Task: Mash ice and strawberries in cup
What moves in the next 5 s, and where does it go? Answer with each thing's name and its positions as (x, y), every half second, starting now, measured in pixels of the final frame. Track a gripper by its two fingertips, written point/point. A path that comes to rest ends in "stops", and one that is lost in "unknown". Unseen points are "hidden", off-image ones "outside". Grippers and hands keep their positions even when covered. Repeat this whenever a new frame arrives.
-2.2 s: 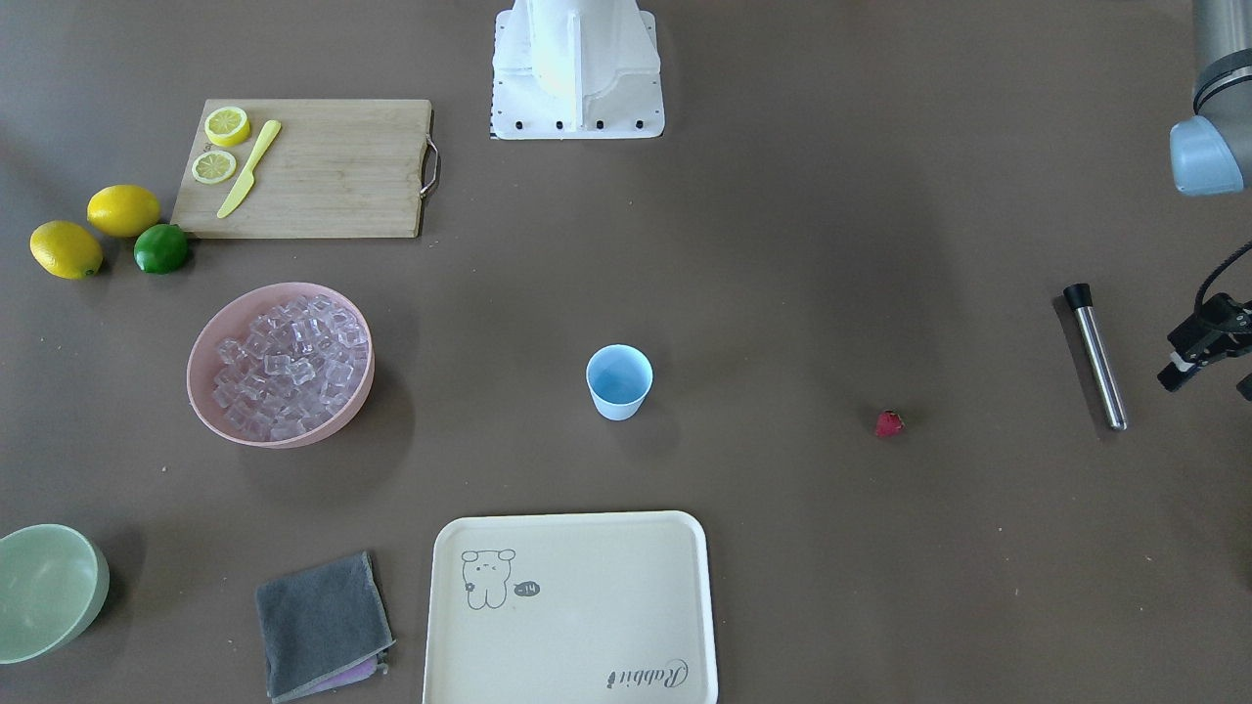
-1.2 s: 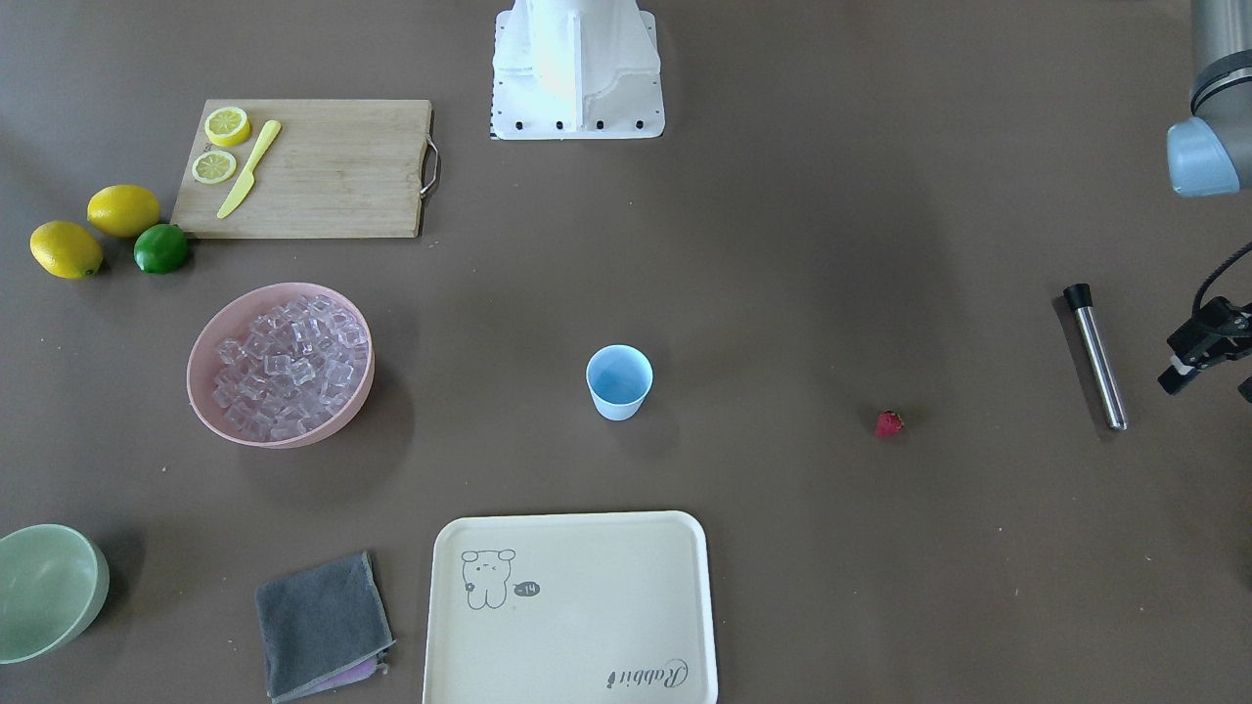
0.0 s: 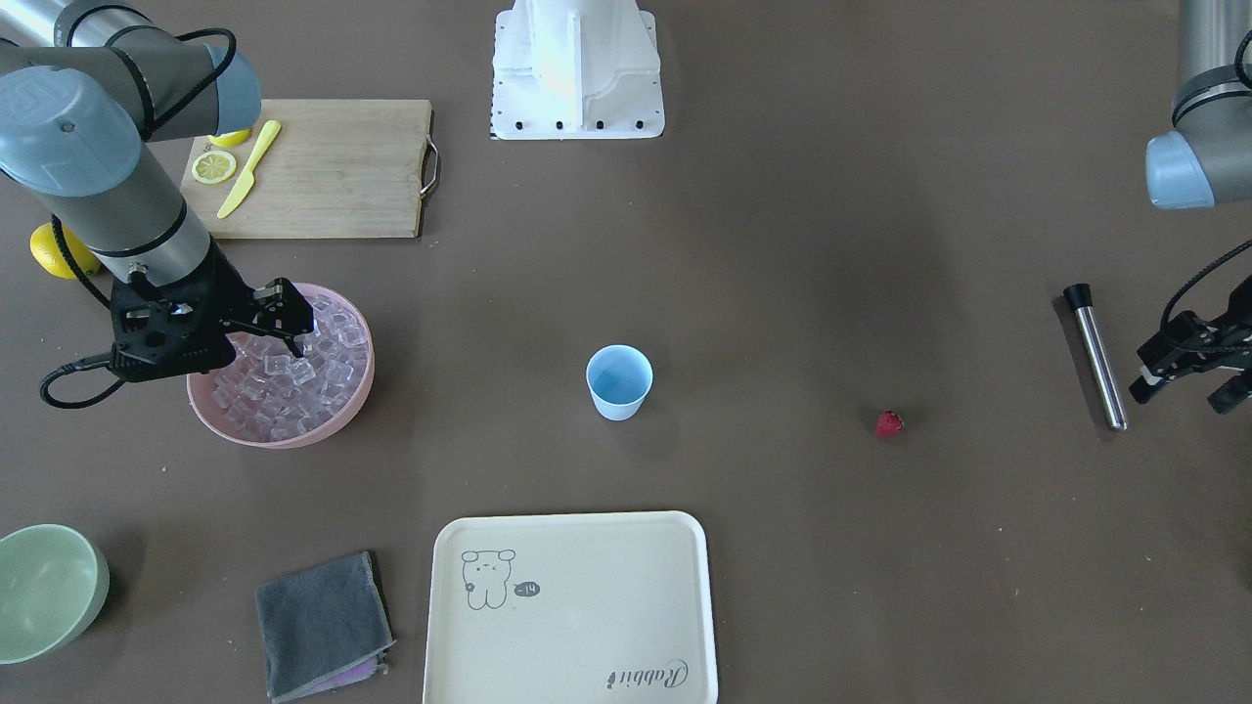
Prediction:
robot's right gripper: (297, 354)/(211, 369) (309, 378)/(232, 395) (300, 371)/(224, 388) (308, 360)/(233, 374) (312, 360)/(244, 373) (308, 362)/(251, 374) (297, 370)/(249, 379) (299, 377)/(256, 385) (293, 379)/(267, 384) (311, 371)/(288, 376) (416, 353)/(391, 355)

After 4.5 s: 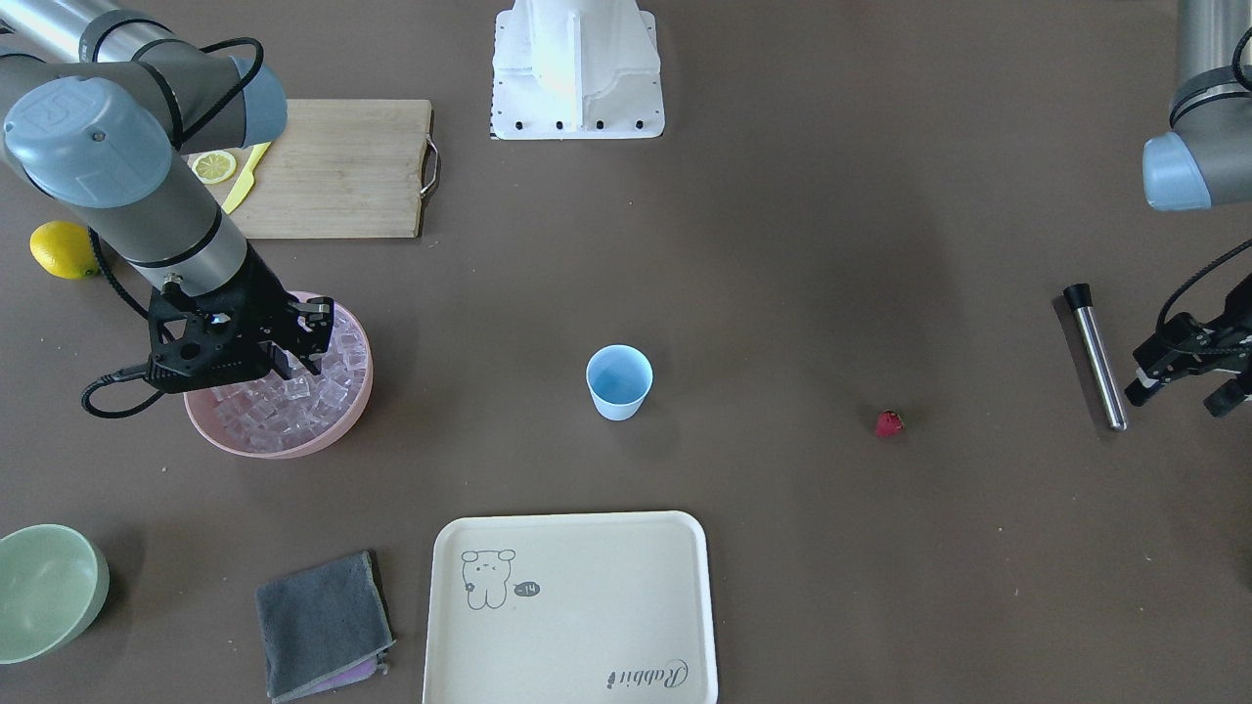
clear ice cube: (295, 366) hidden hidden hidden (624, 370) (615, 375) hidden hidden hidden (616, 397) (616, 397)
robot's right gripper: (315, 370)/(292, 375) (425, 352)/(399, 355) (584, 361)/(560, 363) (632, 379)/(609, 380) (637, 372)/(615, 373) (625, 376)/(603, 377) (629, 392)/(604, 393) (650, 391)/(583, 394) (503, 384)/(429, 393) (333, 376)/(263, 391) (296, 380)/(240, 393)

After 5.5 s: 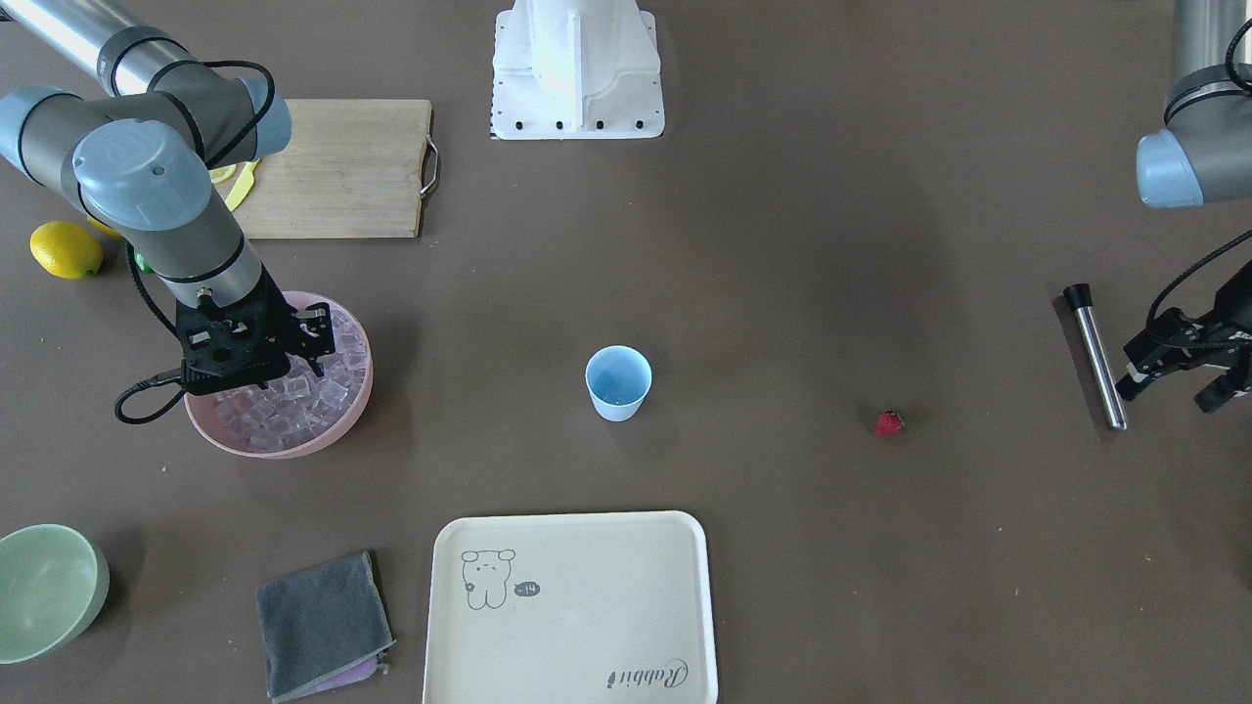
clear ice cube: (297, 387) (297, 387) (298, 387) (299, 387) (314, 386) (406, 377) (499, 368) (567, 369) (595, 375) (602, 382) (609, 388)
robot's right gripper: (319, 374)/(268, 385) (314, 378)/(268, 388) (312, 382)/(272, 391) (311, 385)/(282, 391) (314, 385)/(291, 390) (346, 371)/(321, 376) (508, 359)/(482, 360) (606, 372)/(582, 373) (625, 375)/(602, 375) (626, 373)/(604, 373) (644, 383)/(593, 384)

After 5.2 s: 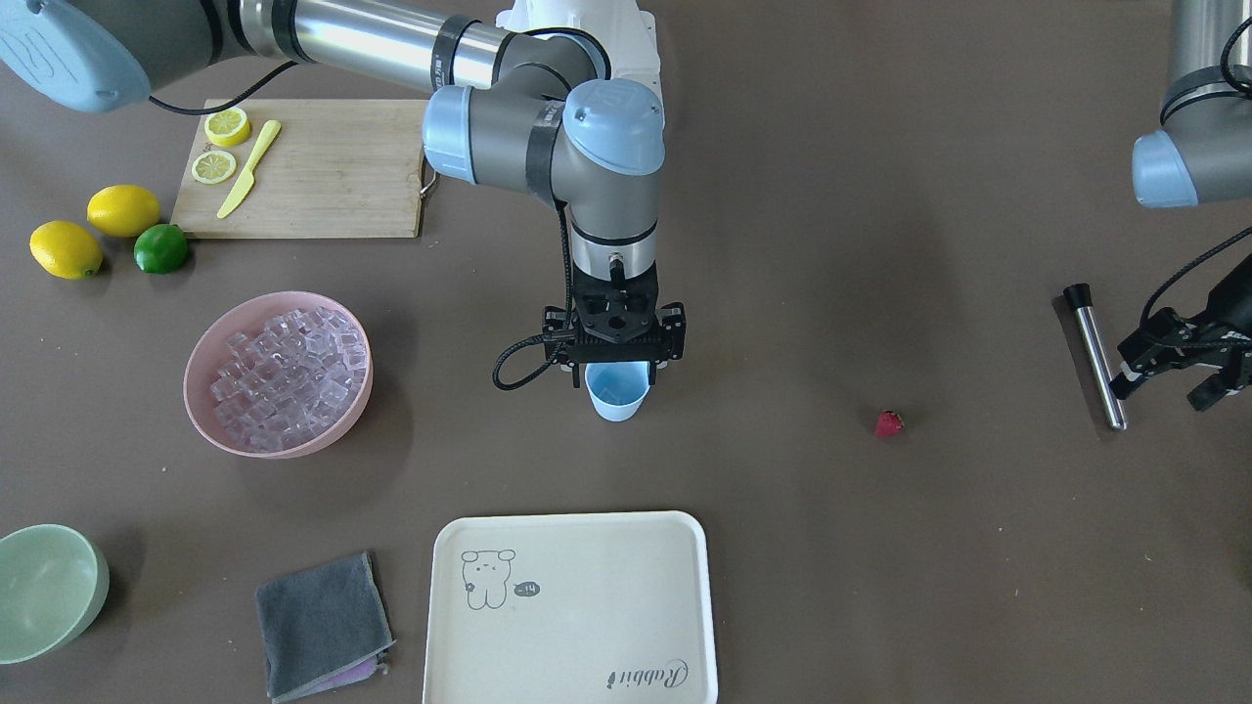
robot's right gripper: (645, 387)/(570, 390) (490, 383)/(407, 396) (353, 383)/(274, 408) (321, 390)/(263, 411) (321, 387)/(276, 409) (344, 376)/(297, 402) (343, 382)/(299, 409) (352, 379)/(307, 406) (353, 379)/(312, 402) (354, 380)/(318, 400) (350, 383)/(327, 395)

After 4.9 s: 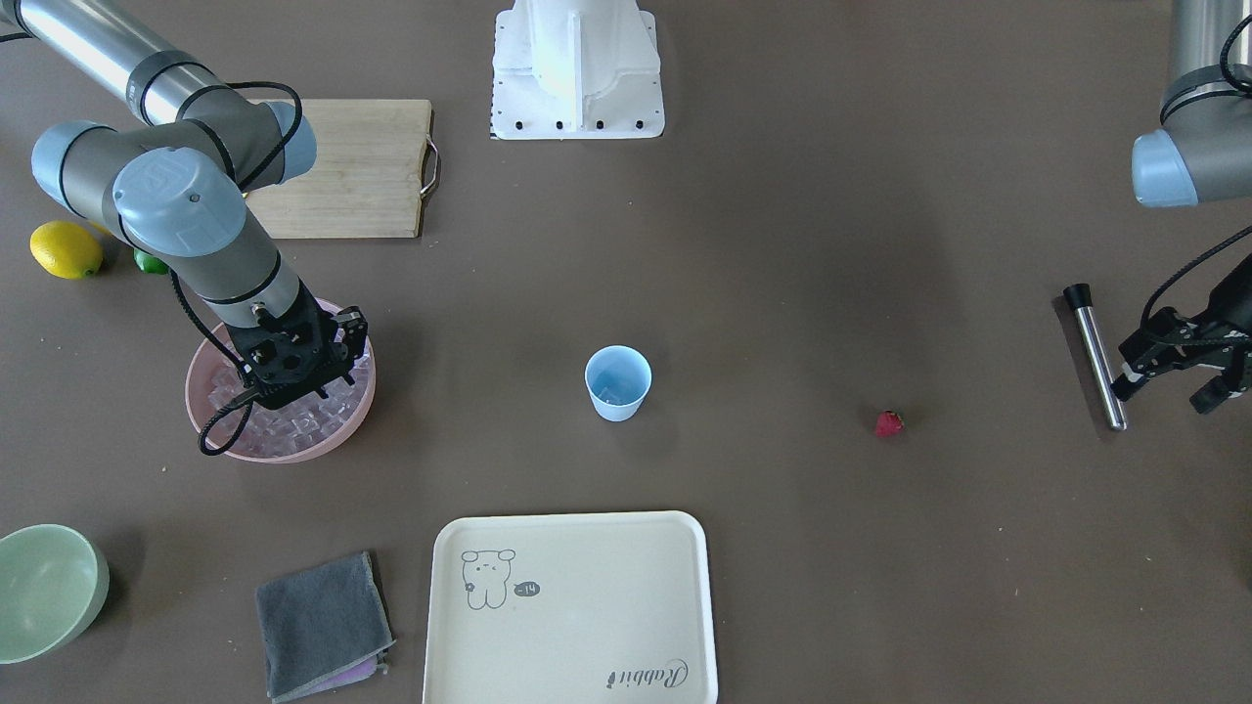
clear ice cube: (336, 389) (340, 380) (344, 370) (427, 357) (563, 346) (597, 361) (624, 373) (623, 379) stops
robot's left gripper: (1195, 407)/(1119, 394) (1194, 407)/(1118, 393) (1193, 407)/(1117, 393) (1191, 408)/(1115, 394) (1173, 408)/(1098, 394) (1172, 405)/(1098, 391) (1170, 406)/(1096, 391) (1170, 407)/(1095, 389) (1169, 400)/(1096, 382) (1128, 404)/(1059, 386) (1005, 419)/(935, 394)
robot's right gripper: (350, 383)/(327, 395) (350, 379)/(331, 390) (349, 368)/(328, 378) (452, 342)/(428, 350) (610, 334)/(587, 339) (639, 352)/(617, 356) (632, 367)/(610, 370) (630, 365)/(609, 369) (636, 367)/(592, 373) (621, 358)/(540, 372) (348, 369)/(253, 388)

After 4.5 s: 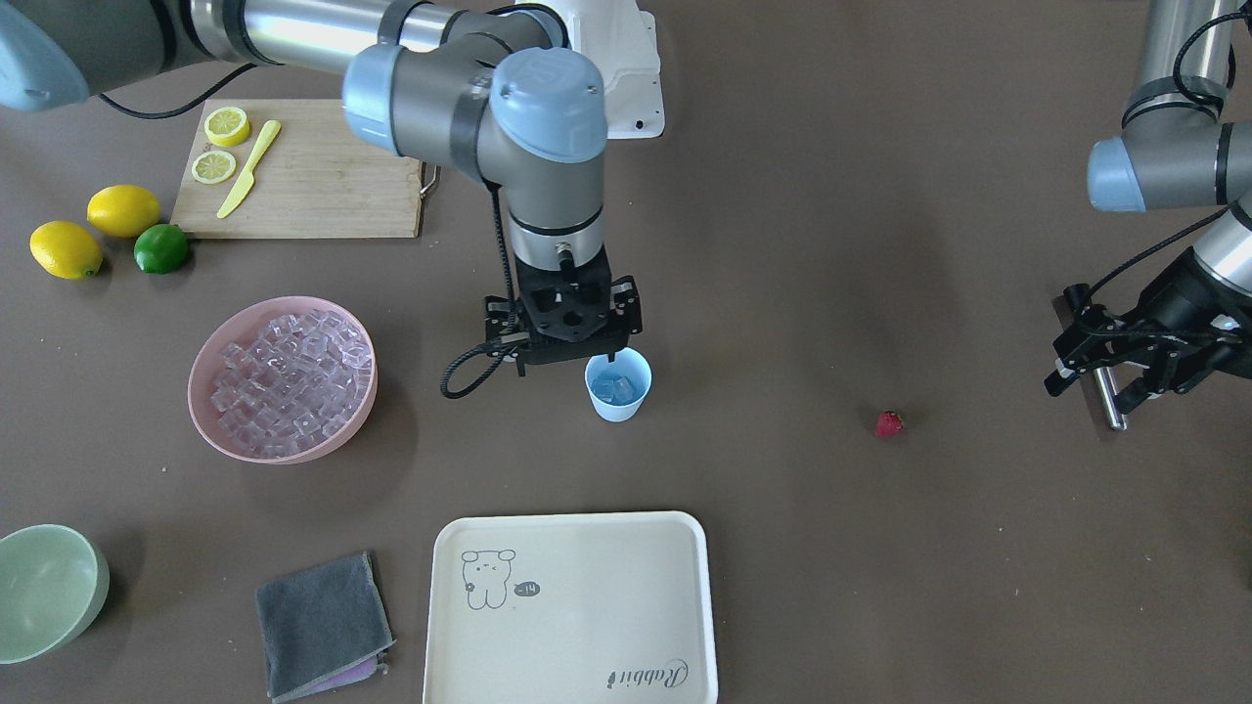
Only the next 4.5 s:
red strawberry: (888, 422) (888, 422) (888, 422) (888, 422) (888, 422) (890, 424) (893, 426) (897, 427) (817, 406) (679, 367)
robot's left gripper: (1121, 405)/(1052, 387) (996, 420)/(925, 395) (921, 421)/(853, 398) (929, 432)/(862, 414) (920, 436)/(858, 420) (909, 436)/(863, 424) (899, 433)/(869, 426) (902, 435)/(880, 430) (872, 426)/(849, 421) (698, 380)/(674, 372)
robot's right gripper: (609, 359)/(528, 373) (328, 368)/(231, 388) (54, 337)/outside outside outside stops

